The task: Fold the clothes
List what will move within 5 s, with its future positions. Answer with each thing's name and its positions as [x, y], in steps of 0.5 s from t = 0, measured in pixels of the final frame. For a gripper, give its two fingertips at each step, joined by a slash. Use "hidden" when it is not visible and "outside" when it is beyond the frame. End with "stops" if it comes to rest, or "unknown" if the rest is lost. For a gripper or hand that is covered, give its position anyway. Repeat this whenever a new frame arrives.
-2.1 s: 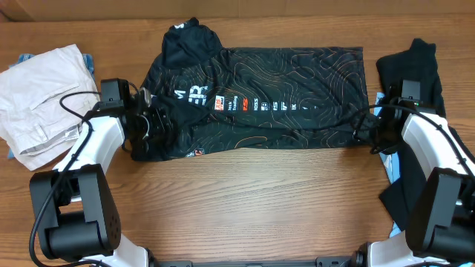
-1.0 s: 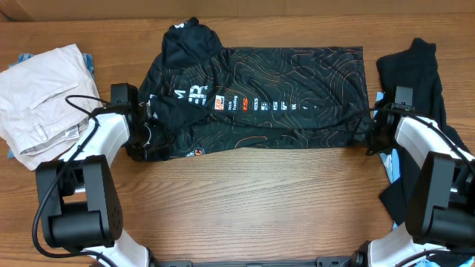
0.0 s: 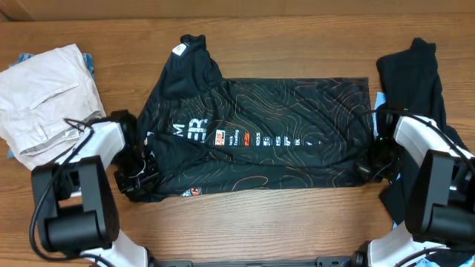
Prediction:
robot's left gripper: [151, 194]/[152, 194] [140, 198]/[140, 198] [133, 195]/[139, 191] [126, 162]/[141, 152] [138, 86]/[169, 85] [146, 72]/[172, 70] [158, 81]/[170, 80] [167, 89]/[167, 89] stops
robot's right gripper: [367, 182]/[368, 182] [366, 186]/[367, 187] [363, 174]/[375, 180] [352, 147]/[367, 154] [339, 105]/[367, 115] [338, 107]/[365, 117] [340, 107]/[364, 116] [351, 83]/[372, 88] [344, 85]/[363, 90] [352, 83]/[372, 88] [354, 84]/[370, 89]

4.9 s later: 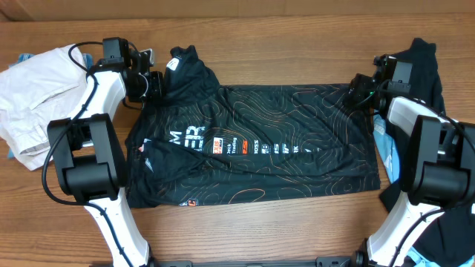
black patterned jersey: [247, 139] [247, 139] [246, 140] [245, 144] [245, 156] [245, 161] [245, 164] [246, 165] [246, 167] stops
robot's left gripper: [165, 90]/[165, 90] [165, 91]/[165, 91] [166, 94]/[166, 94] [152, 73]/[152, 73] [144, 105]/[144, 105] [147, 130]/[147, 130] [156, 163]/[157, 163] [162, 173]/[162, 173] [147, 184]/[147, 184] [141, 196]/[145, 195] [136, 190]/[149, 184]
robot's right gripper: [353, 84]/[371, 89] [354, 84]/[368, 87] [360, 87]/[360, 87] [366, 94]/[366, 94] [374, 123]/[375, 123] [373, 143]/[373, 143] [374, 151]/[375, 151] stops

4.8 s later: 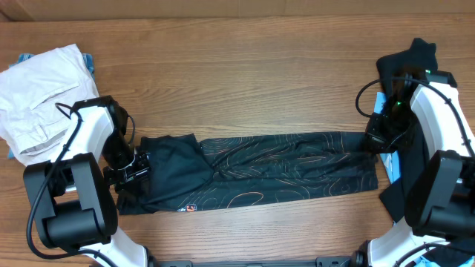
robot's left gripper: [137, 199]/[148, 193] [132, 165]/[147, 157] [135, 162]/[149, 155] [139, 164]/[150, 159] [147, 163]/[147, 163] [174, 165]/[174, 165] [163, 157]/[163, 157] [151, 137]/[151, 136] [150, 148]/[151, 148] [150, 152]/[150, 152] [137, 177]/[137, 177]

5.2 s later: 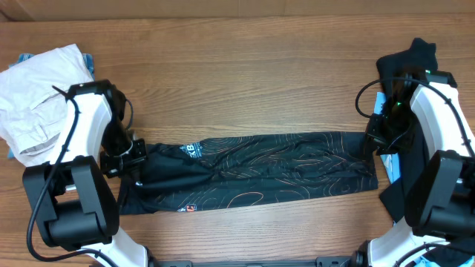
black patterned jersey: [246, 172] [246, 172] [246, 172] [247, 172] [248, 172] [247, 168] [247, 155] [248, 142] [249, 140] [250, 139] [237, 139]
robot's left gripper: [139, 183]/[139, 183] [131, 185]/[149, 178] [149, 170]/[161, 165] [155, 172]/[166, 167] [157, 186]/[169, 181] [161, 184]/[173, 178] [162, 147]/[172, 142] [158, 136]/[171, 131] [148, 137]/[169, 129] [141, 133]/[163, 125] [141, 134]/[163, 127]
robot's right gripper: [372, 152]/[377, 154] [371, 152]/[378, 154] [369, 149]/[380, 152] [354, 164]/[371, 169] [348, 160]/[374, 168] [355, 159]/[364, 162] [353, 154]/[354, 154] [349, 144]/[349, 145] [353, 144]/[354, 144] [365, 125]/[366, 125] [327, 128]/[327, 128]

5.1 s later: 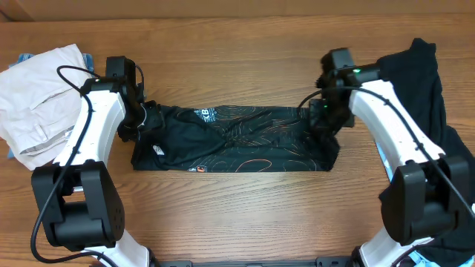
black patterned jersey: [234, 139] [226, 139] stops
robot's left gripper: [141, 135]/[163, 127] [141, 136]/[163, 128] [141, 136]/[163, 128] [141, 136]/[163, 128] [141, 136]/[163, 128] [141, 136]/[163, 128] [141, 136]/[163, 128] [141, 136]/[163, 128] [141, 137]/[163, 129] [126, 135]/[159, 124] [133, 137]/[163, 131]
robot's right gripper: [318, 127]/[319, 127] [287, 128]/[288, 128] [276, 126]/[277, 126] [268, 128]/[275, 127] [264, 133]/[275, 130] [283, 145]/[293, 144] [284, 147]/[293, 145] [269, 155]/[278, 153] [258, 166]/[266, 162] [272, 126]/[284, 122] [277, 125]/[289, 121]

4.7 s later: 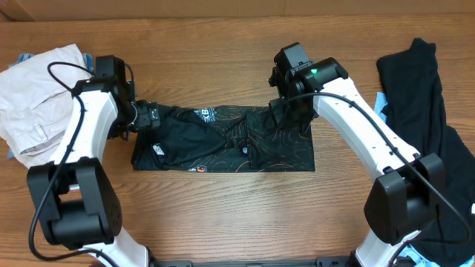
black patterned jersey: [223, 139] [223, 139] [222, 139] [201, 137] [194, 136] [205, 136] [209, 136] [217, 135] [222, 134] [224, 135] [226, 138]
robot's left gripper: [125, 132]/[158, 124] [137, 136]/[164, 131] [154, 135]/[154, 135] [128, 118]/[128, 118] [137, 106]/[138, 106] [166, 109]/[166, 109] [176, 103]/[176, 103] [209, 105]/[209, 105] [228, 108]/[228, 108] [236, 108]/[239, 107] [245, 115]/[260, 113]
robot's right gripper: [277, 124]/[289, 120] [277, 125]/[289, 121] [278, 125]/[289, 121] [303, 112]/[317, 111] [309, 116]/[323, 116] [302, 136]/[314, 137] [290, 136]/[302, 135] [288, 138]/[300, 137] [289, 141]/[301, 140] stops

